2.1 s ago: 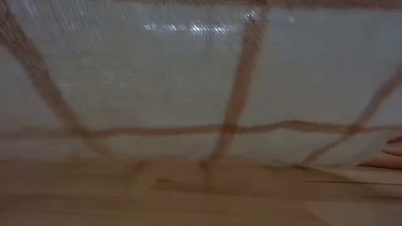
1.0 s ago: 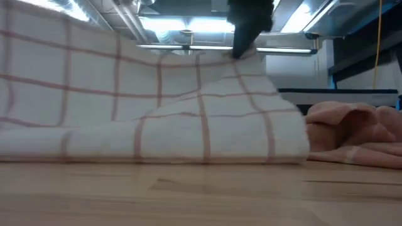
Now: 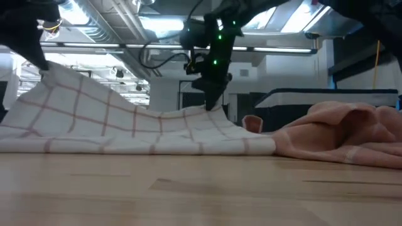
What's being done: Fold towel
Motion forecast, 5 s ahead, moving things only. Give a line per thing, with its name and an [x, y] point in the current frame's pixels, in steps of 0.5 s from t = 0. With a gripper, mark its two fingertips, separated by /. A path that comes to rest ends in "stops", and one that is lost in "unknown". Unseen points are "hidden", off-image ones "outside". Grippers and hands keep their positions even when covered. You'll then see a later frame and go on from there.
white checkered towel: [119, 121] [121, 120] [124, 119] [126, 123] [127, 132] [129, 141] [140, 146] [155, 151] [170, 156] [188, 158] [201, 160]
robot's left gripper: [49, 69]/[49, 69] [63, 67]/[63, 67] [58, 69]/[58, 69] [64, 67]/[64, 67] [61, 67]/[65, 68] [93, 56]/[99, 53] [57, 108]/[59, 106] [1, 144]/outside outside [2, 44]/outside [85, 85]/[84, 84]
robot's right gripper: [208, 104]/[208, 104] [206, 108]/[207, 108] [210, 112]/[210, 112] [219, 116]/[219, 116] [219, 120]/[221, 119] [213, 100]/[217, 101] [205, 122]/[204, 125] [221, 153]/[219, 152] [282, 172]/[258, 168] [268, 39]/[246, 58] [270, 124]/[262, 123]

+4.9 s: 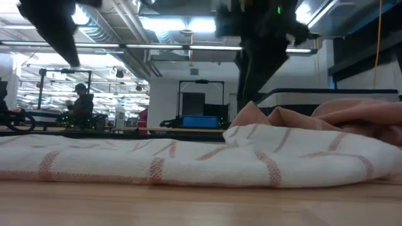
pink towel: [339, 130] [356, 133] [359, 134] stops
robot's left gripper: [78, 67]/[77, 63] [57, 134]/[57, 136] [69, 119]/[70, 119] [58, 132]/[60, 134] [68, 112]/[68, 111] [50, 110]/[37, 103] [24, 134]/outside [30, 145]/outside [31, 153]/[1, 157] stops
robot's right gripper: [246, 96]/[240, 98] [340, 156]/[327, 152] [285, 77]/[281, 83] [267, 143]/[262, 139] [254, 103]/[250, 102] [248, 92]/[244, 97] [243, 93]/[242, 97] [243, 92]/[242, 97] [264, 101]/[260, 108] [293, 144]/[282, 148] [305, 143]/[289, 143]

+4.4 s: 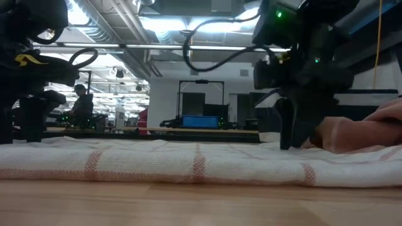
white checkered towel: [204, 163] [205, 163] [206, 163] [207, 163] [197, 151] [174, 122] [161, 80] [195, 73] [201, 118] [200, 132] [199, 145]
robot's left gripper: [30, 153]/[1, 157] [29, 153]/[1, 158] [30, 153]/[2, 158] [22, 154]/outside [13, 154]/[11, 154] [44, 72]/[44, 72] [30, 23]/[30, 23] outside outside outside outside
robot's right gripper: [291, 140]/[282, 145] [307, 147]/[290, 147] [294, 154]/[280, 152] [307, 161]/[293, 156] [297, 158]/[296, 158] [275, 86]/[275, 86] [286, 41]/[286, 41] outside [326, 68]/[325, 69] [300, 124]/[297, 124] [300, 80]/[293, 89]

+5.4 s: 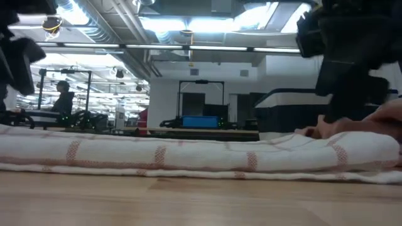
white checkered towel: [198, 156] [199, 156] [200, 155] [201, 155] [201, 155] [209, 145] [204, 139] [195, 133] [183, 128] [161, 126] [148, 128]
robot's left gripper: [30, 93]/[8, 82] [28, 145]/[7, 152] [31, 146]/[10, 153] [36, 144]/[17, 150] [94, 102]/[81, 97] [162, 154]/[162, 158] [175, 149]/[177, 152] [119, 127]/[113, 127] [163, 152]/[163, 154] [155, 104]/[155, 100] [49, 131]/[37, 129]
robot's right gripper: [312, 88]/[323, 116] [313, 120]/[336, 146] [299, 146]/[325, 169] [278, 151]/[298, 171] [288, 159]/[291, 162] [304, 118]/[306, 119] [227, 22]/[228, 24] [240, 43]/[241, 45] [250, 37]/[251, 39] [189, 27]/[191, 29] [141, 37]/[142, 40]

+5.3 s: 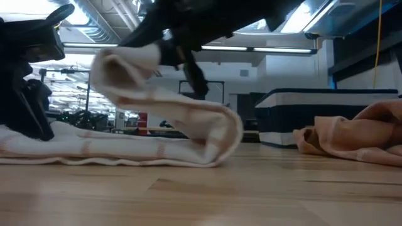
white checkered towel: [129, 127] [110, 129] [110, 130] [110, 130] [111, 129] [128, 128] [146, 128] [131, 126] [114, 126] [107, 129] [104, 132]
robot's left gripper: [52, 136]/[41, 134] [55, 133]/[44, 131] [25, 150]/[8, 150] [64, 156]/[54, 156] [39, 118]/[25, 111] [43, 134]/[31, 131] [45, 133]/[32, 130] [47, 131]/[35, 127] [48, 130]/[36, 127] [48, 130]/[37, 126] [48, 127]/[37, 122]
robot's right gripper: [108, 48]/[111, 51] [84, 61]/[87, 64] [98, 55]/[100, 58] [79, 61]/[81, 64] [82, 65]/[84, 68] [171, 43]/[173, 46] [252, 24]/[253, 26] [145, 25]/[147, 28] [89, 51]/[91, 54] [83, 56]/[85, 60] [84, 66]/[91, 75]

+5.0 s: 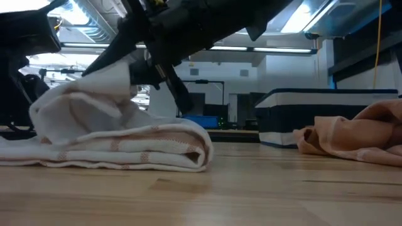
white checkered towel: [104, 132] [100, 140] [97, 146] [101, 146] [108, 146] [110, 148] [111, 149] [116, 148] [123, 143] [113, 137] [104, 136]
robot's left gripper: [48, 127]/[37, 122] [32, 42]/[16, 26] [71, 32]/[59, 13] [91, 133]/[90, 136] [71, 123]/[70, 124] [77, 120]/[70, 116] [56, 133]/[45, 129] [137, 81]/[127, 71] [154, 146]/[155, 148] [114, 132]/[121, 138] [137, 105]/[143, 104]
robot's right gripper: [84, 66]/[91, 75] [74, 42]/[95, 70] [103, 23]/[121, 47] [139, 122]/[149, 124] [160, 142]/[167, 139] [129, 117]/[138, 118] [125, 133]/[132, 134] [217, 15]/[214, 34] [241, 40]/[246, 53] [243, 49]/[249, 57] [242, 47]/[249, 56]

